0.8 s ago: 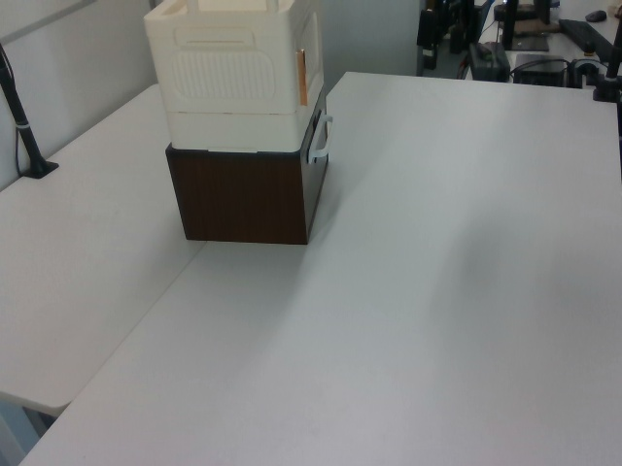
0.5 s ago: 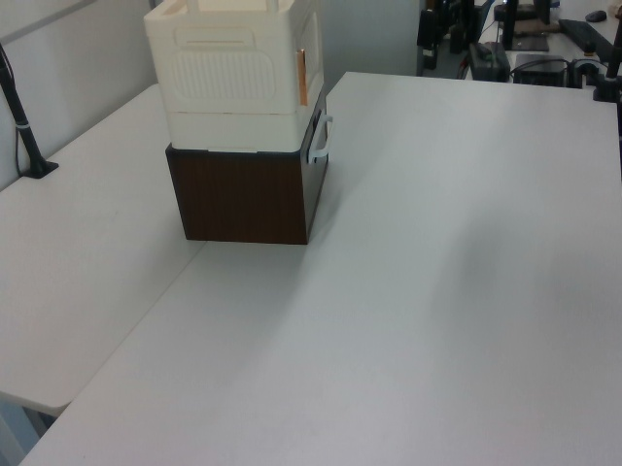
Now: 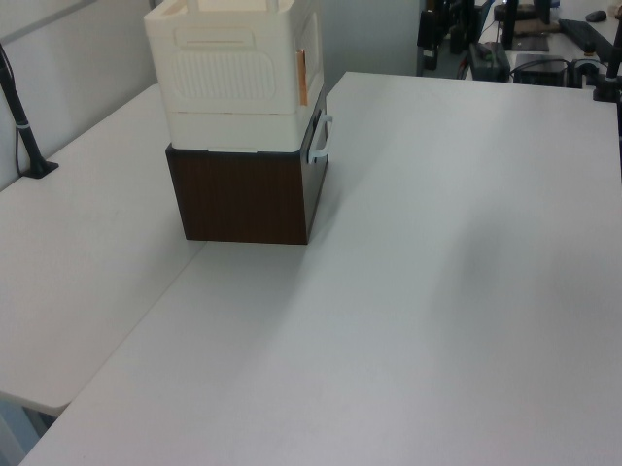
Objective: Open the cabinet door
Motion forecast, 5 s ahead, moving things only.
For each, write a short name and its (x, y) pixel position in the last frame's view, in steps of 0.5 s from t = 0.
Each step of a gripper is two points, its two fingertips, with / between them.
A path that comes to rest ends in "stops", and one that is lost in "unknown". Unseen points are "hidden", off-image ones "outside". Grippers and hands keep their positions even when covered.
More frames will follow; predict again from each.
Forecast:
gripper: (454, 58)/(430, 73) (453, 60)/(430, 75) (454, 65)/(431, 81) (446, 68)/(424, 83) (400, 69)/(382, 85) (348, 70)/(333, 89) (325, 61)/(310, 80) (308, 77)/(295, 95) (302, 85)/(297, 93) stops

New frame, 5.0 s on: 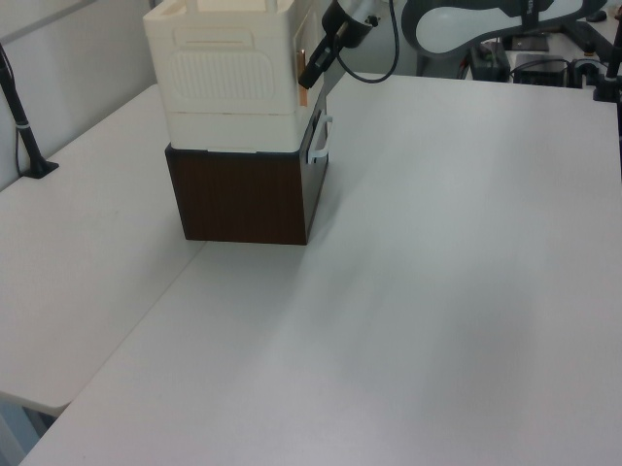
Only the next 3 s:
cream cabinet door with copper handle: (307, 52) (326, 53) (349, 49) (365, 46) (372, 43) stops
gripper: (304, 87)/(300, 92) (341, 86)/(339, 90) (411, 71)/(405, 84) (487, 35)/(476, 52) stops

